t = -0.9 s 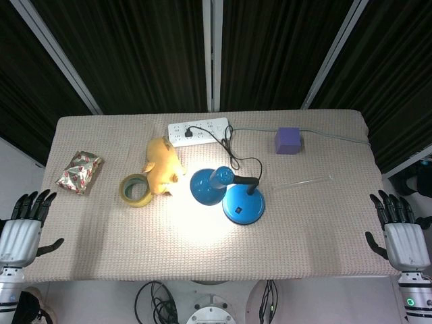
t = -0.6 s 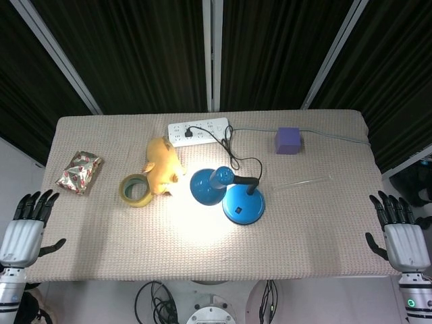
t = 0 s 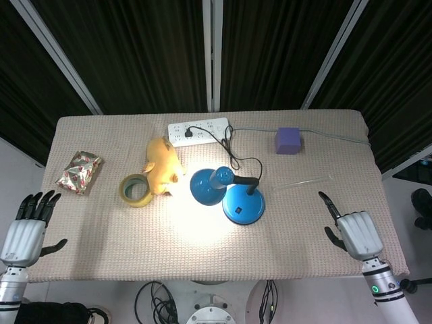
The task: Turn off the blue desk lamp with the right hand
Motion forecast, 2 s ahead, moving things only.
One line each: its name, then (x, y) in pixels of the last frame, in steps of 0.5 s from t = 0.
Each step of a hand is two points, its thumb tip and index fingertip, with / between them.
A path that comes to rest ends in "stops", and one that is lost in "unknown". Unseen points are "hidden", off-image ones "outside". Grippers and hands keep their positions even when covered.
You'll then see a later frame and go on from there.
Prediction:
left hand: (66, 240)/(60, 194) (61, 242)/(53, 196) (56, 243)/(46, 196) stops
right hand: (326, 228)/(320, 192) (274, 238)/(259, 211) (258, 235)/(240, 209) stops

